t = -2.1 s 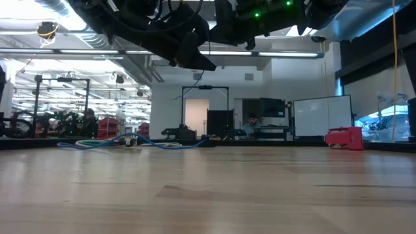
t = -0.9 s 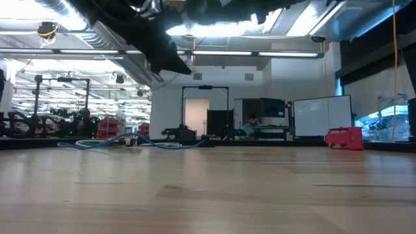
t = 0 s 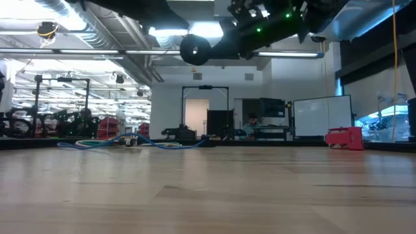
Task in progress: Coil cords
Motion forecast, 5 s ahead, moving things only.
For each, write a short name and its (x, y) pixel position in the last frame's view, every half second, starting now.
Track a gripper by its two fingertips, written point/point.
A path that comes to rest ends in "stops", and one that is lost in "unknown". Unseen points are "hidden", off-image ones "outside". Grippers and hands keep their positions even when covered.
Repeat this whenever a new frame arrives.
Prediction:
coiled blue cord: (195, 50) (202, 49) (202, 50) (202, 45) (201, 40) (203, 50) (213, 86) (231, 129) (229, 142) (226, 145) (226, 146)
robot's left gripper: (186, 26)/(186, 26) (214, 29)/(214, 29) (212, 35)/(212, 35) (213, 31)/(216, 30) (215, 63)/(217, 65) (173, 81)/(172, 85) (162, 83)/(162, 87) (164, 82)/(164, 85) (164, 82)/(164, 85) (163, 82)/(163, 86) (164, 78)/(163, 79)
robot's right gripper: (206, 57)/(207, 57) (207, 58)/(207, 58) (207, 58)/(208, 58) (206, 55)/(206, 55) (205, 52)/(205, 52) (206, 55)/(206, 55) (226, 96)/(226, 96) (246, 135)/(246, 135) (239, 137)/(239, 134) (249, 128)/(248, 121) (257, 111)/(256, 112)

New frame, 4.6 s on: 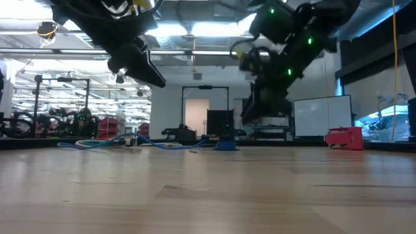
robot's left gripper: (164, 82)/(164, 86) (159, 71)/(158, 71) (133, 68)/(133, 68) (118, 76)/(118, 76) (115, 71)/(115, 71) stops
robot's right gripper: (244, 123)/(243, 117) (262, 103)/(261, 105) (301, 83)/(298, 88) (314, 73)/(314, 74) (317, 68)/(317, 69) stops

